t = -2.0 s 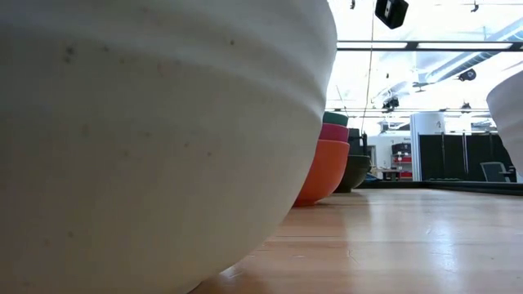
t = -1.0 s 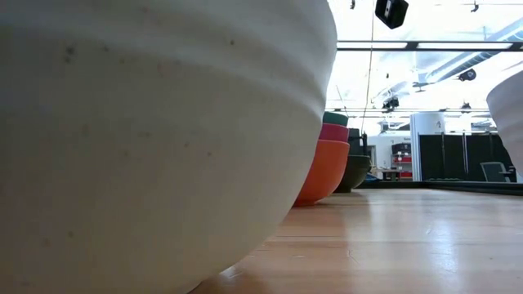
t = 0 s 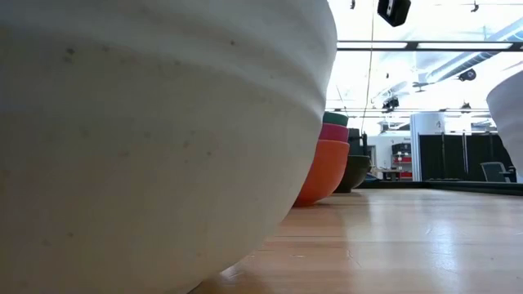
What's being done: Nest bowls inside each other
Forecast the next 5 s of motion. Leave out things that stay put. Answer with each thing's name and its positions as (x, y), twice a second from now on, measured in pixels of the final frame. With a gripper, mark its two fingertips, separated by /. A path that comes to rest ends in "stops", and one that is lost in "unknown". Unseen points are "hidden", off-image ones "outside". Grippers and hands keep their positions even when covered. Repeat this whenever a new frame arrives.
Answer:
teal bowl: hidden hidden hidden (304, 90) (301, 97) (295, 108) (290, 120) stops
robot's left gripper: (178, 19)/(178, 19) (237, 13)/(237, 13) (243, 24)/(243, 24) (257, 74)/(257, 74) (250, 91)/(250, 91) (246, 108)/(246, 108) (258, 88)/(244, 88) (236, 59)/(229, 54) outside outside outside
robot's right gripper: outside outside outside outside outside outside outside outside outside (329, 53)/(330, 57) (353, 97)/(351, 101)

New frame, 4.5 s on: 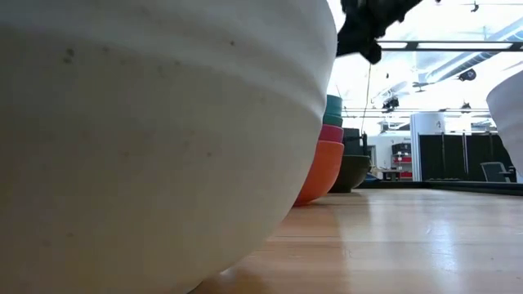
dark olive bowl: (338, 173) (338, 173) (338, 173) (338, 173) (338, 173) (346, 165) (346, 119) (333, 60) (313, 10) (296, 6) (289, 38)
robot's right gripper: (329, 53)/(330, 57) (353, 97)/(351, 101) (345, 120)/(343, 123) (338, 143)/(337, 146) (337, 161)/(336, 162) (340, 158)/(340, 158) (347, 105)/(347, 105) (342, 41)/(342, 42) outside outside (326, 26)/(325, 26)

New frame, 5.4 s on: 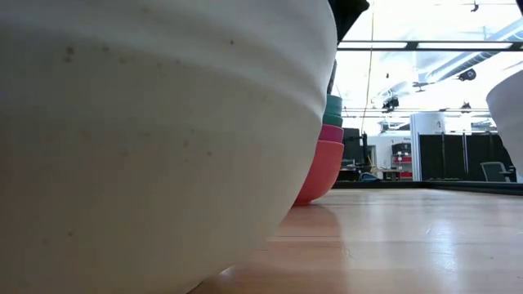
dark olive bowl: (287, 75) (296, 94) (298, 101) stops
robot's left gripper: outside outside outside outside outside outside outside (211, 59)/(214, 47) (219, 111)/(216, 108) (205, 140)/(199, 140) (198, 166)/(194, 165)
robot's right gripper: (323, 62)/(323, 62) (332, 82)/(332, 82) (333, 89)/(332, 89) (339, 88)/(331, 90) (309, 20)/(302, 23) outside outside outside outside outside outside

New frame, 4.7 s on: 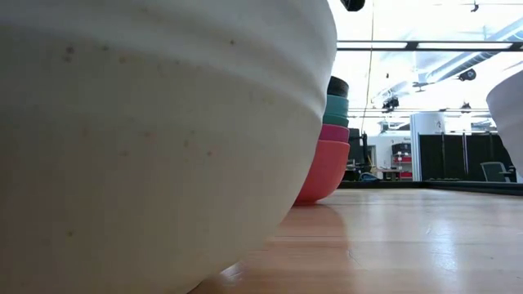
black bowl: hidden hidden hidden hidden hidden hidden hidden hidden hidden (306, 29) (296, 53)
robot's left gripper: (204, 152)/(198, 151) (196, 166)/(194, 166) (195, 161)/(195, 161) (191, 134)/(191, 134) (175, 67)/(175, 67) (179, 40)/(179, 40) (195, 23)/(195, 23) (218, 22)/(218, 22) (266, 27)/(266, 27) (259, 39)/(259, 39) (242, 70)/(242, 70)

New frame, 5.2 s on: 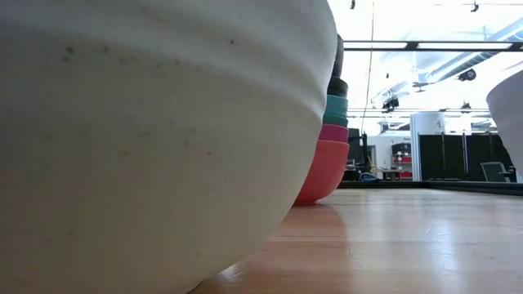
black bowl: (293, 60) (301, 56) (302, 64) (302, 72) (303, 80) (303, 83) (303, 86) (302, 87) stops
robot's left gripper: (244, 72)/(244, 72) (249, 72)/(249, 72) (247, 75)/(247, 75) (250, 93)/(250, 93) (253, 90)/(249, 91) (259, 47)/(243, 51) outside outside (274, 44)/(274, 44) (286, 49)/(286, 49) outside
robot's right gripper: outside outside outside outside outside outside outside outside (332, 33)/(332, 40) (332, 68)/(333, 75) outside

